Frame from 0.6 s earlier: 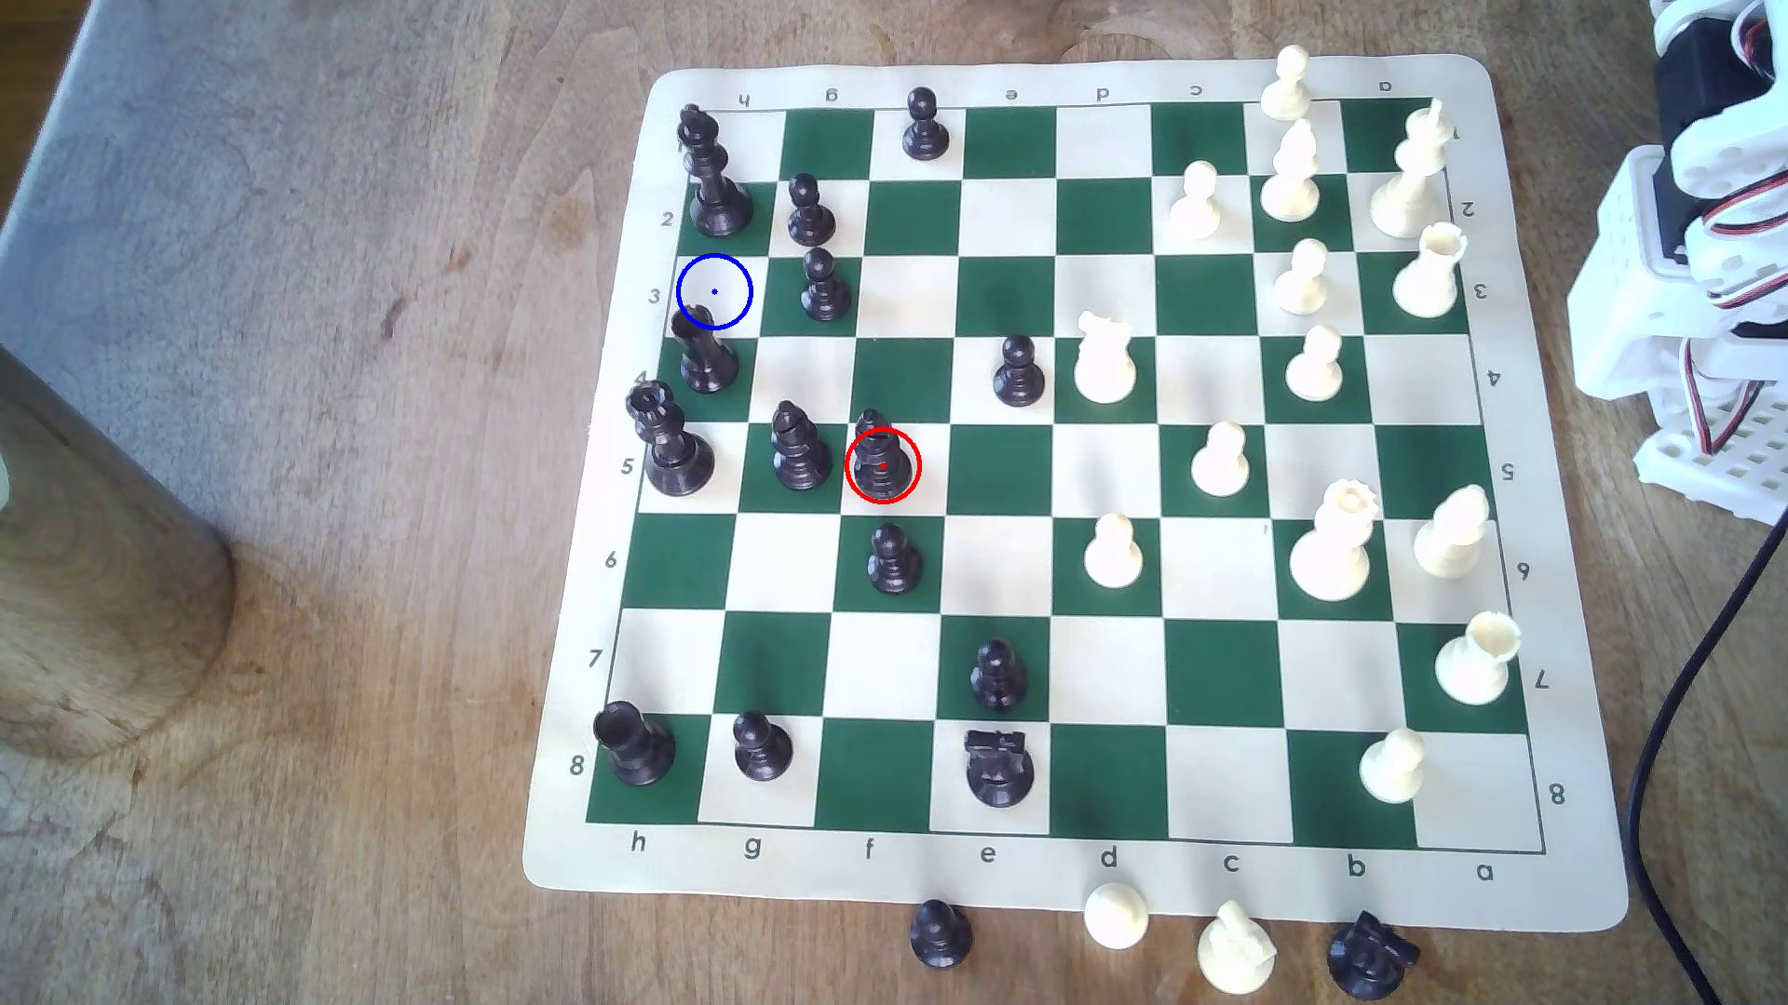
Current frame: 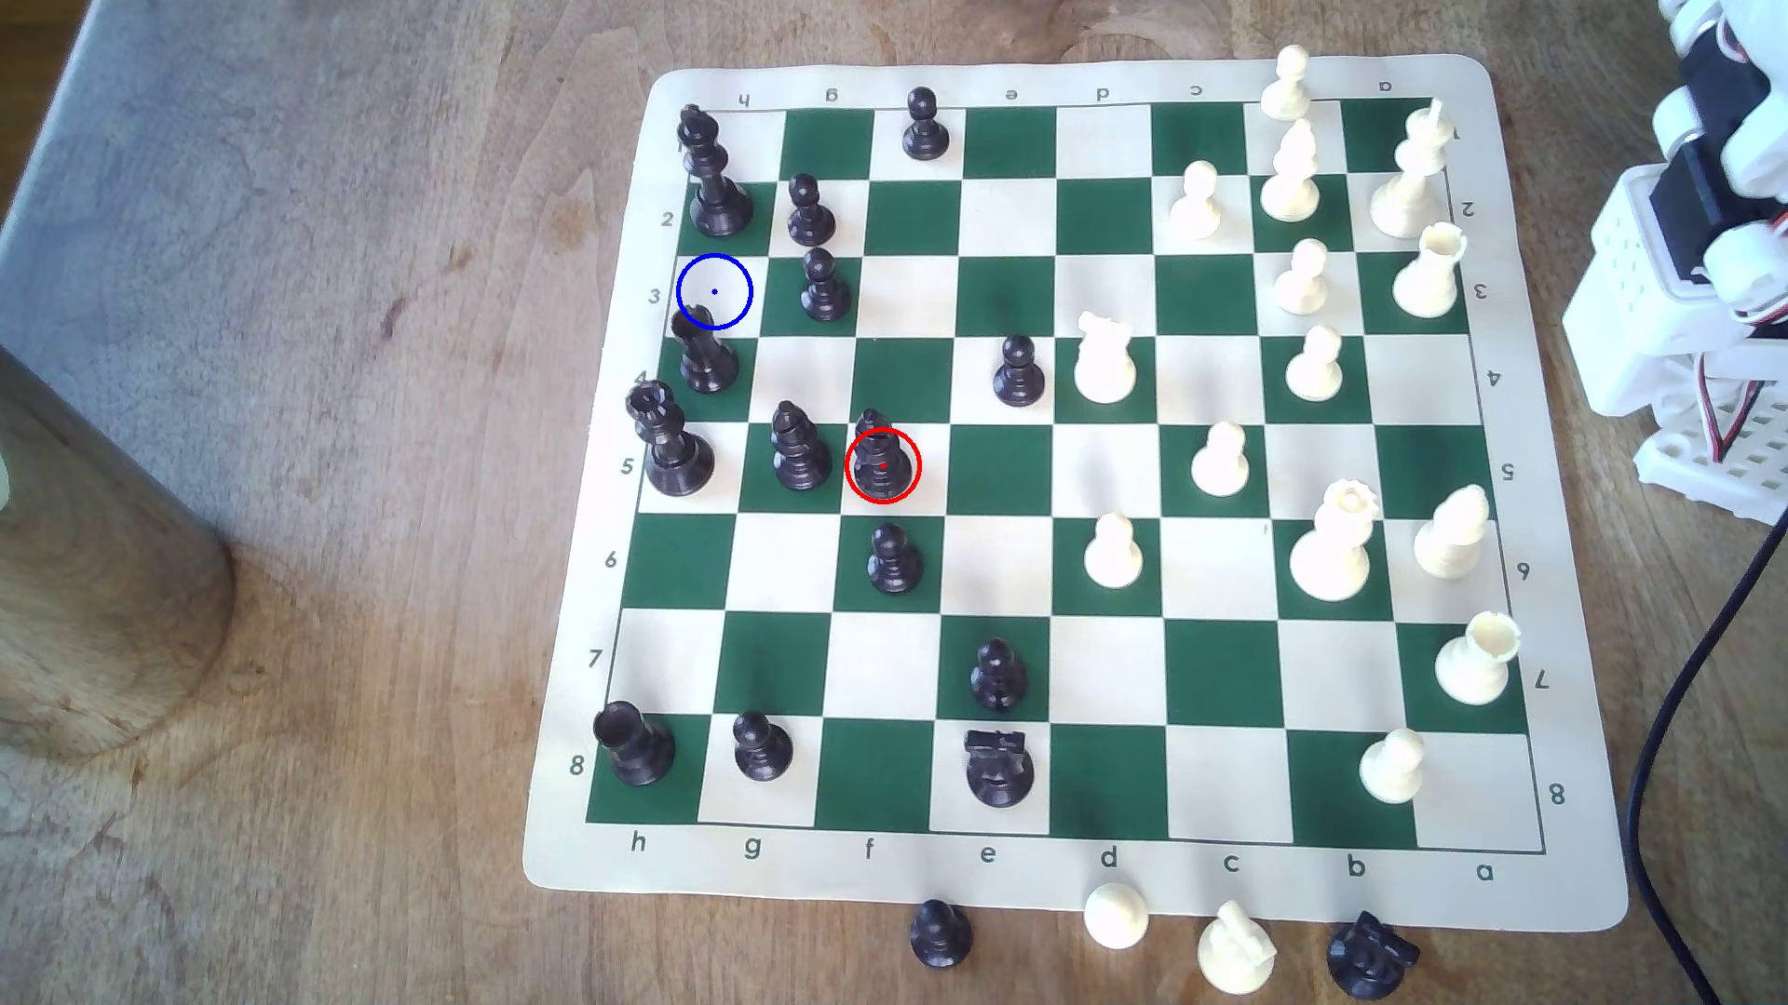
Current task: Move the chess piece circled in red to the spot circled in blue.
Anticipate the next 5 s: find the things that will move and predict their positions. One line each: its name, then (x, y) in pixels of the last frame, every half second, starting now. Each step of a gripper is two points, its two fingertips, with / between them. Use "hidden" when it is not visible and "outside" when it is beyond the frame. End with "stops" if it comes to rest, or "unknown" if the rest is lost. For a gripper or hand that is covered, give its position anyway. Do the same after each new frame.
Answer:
black bishop: (880, 455) (880, 455) (880, 455) (880, 455) (880, 455) (880, 455) (880, 455) (880, 455) (880, 455) (881, 452) (830, 366)
gripper: outside outside (1255, 5)/(1277, 86) (1225, 225)/(1239, 298) (1180, 279)/(1189, 350) (1023, 352)/(1026, 424) (917, 379)/(913, 449) (884, 403)/(877, 473) (865, 427)/(859, 492) (863, 420)/(861, 439) (826, 337)/(821, 353)

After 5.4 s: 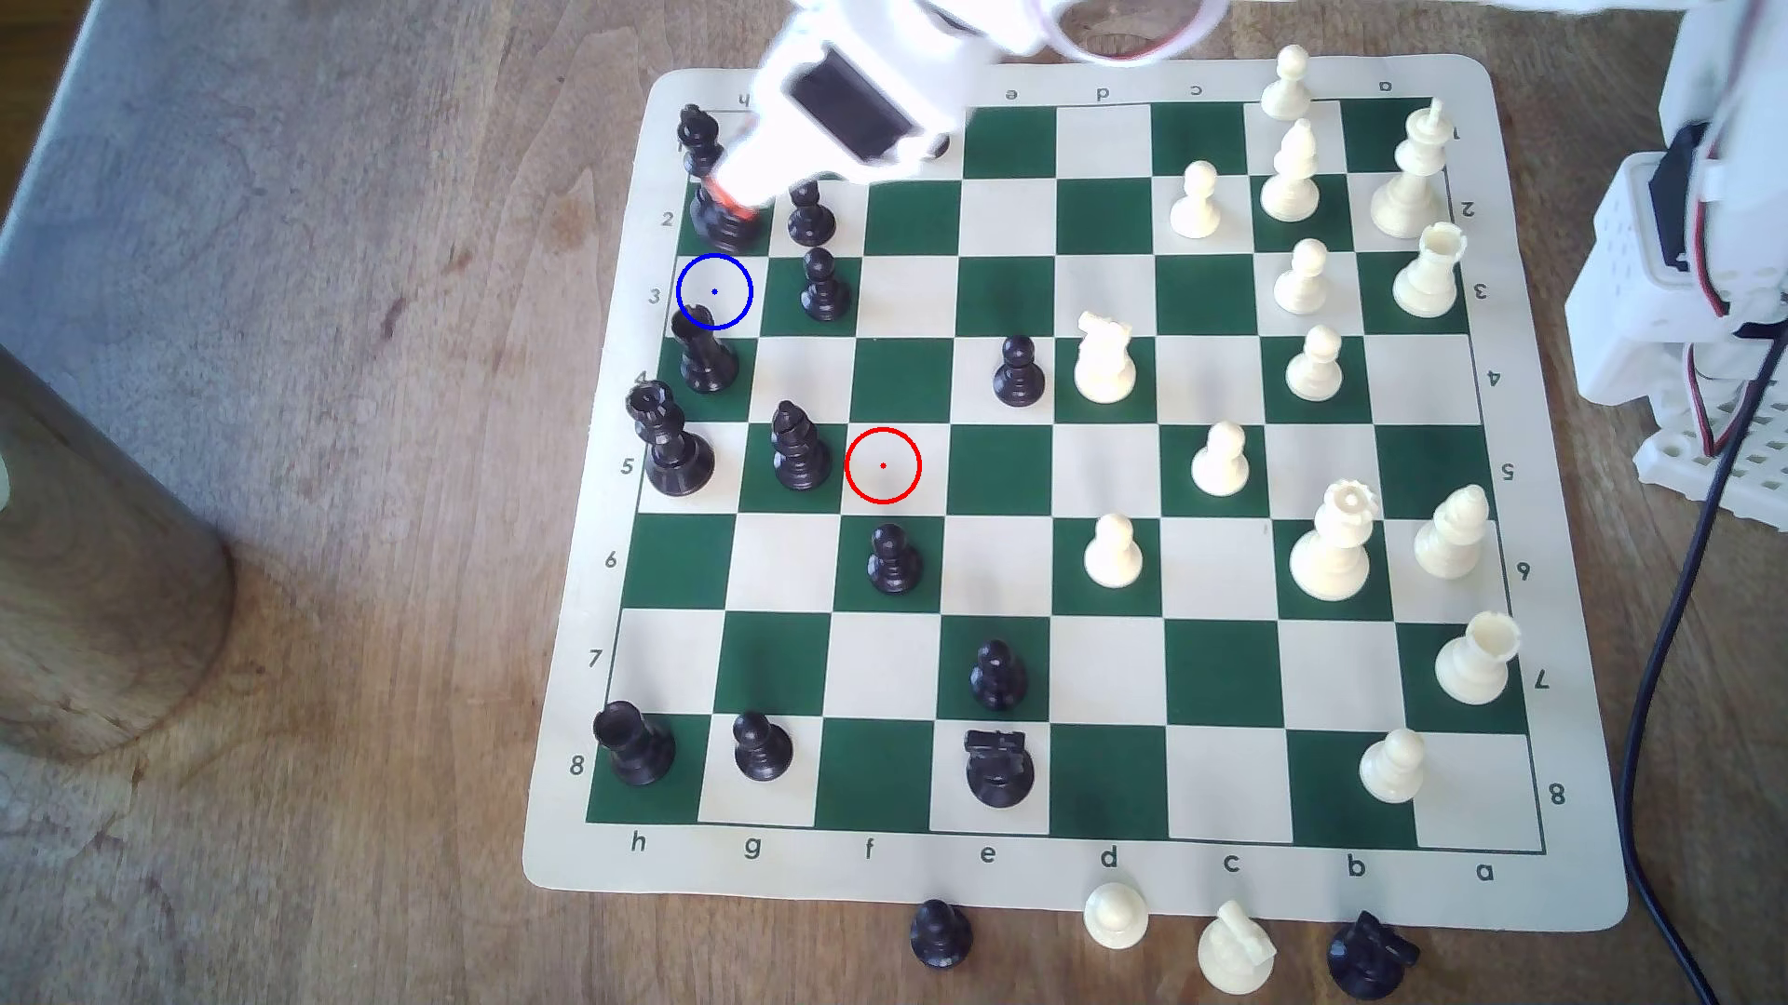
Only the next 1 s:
black bishop: (724, 204) (673, 190) (696, 260)
gripper: (725, 167)/(718, 183) (669, 148)/(661, 163) (685, 221)/(679, 235)

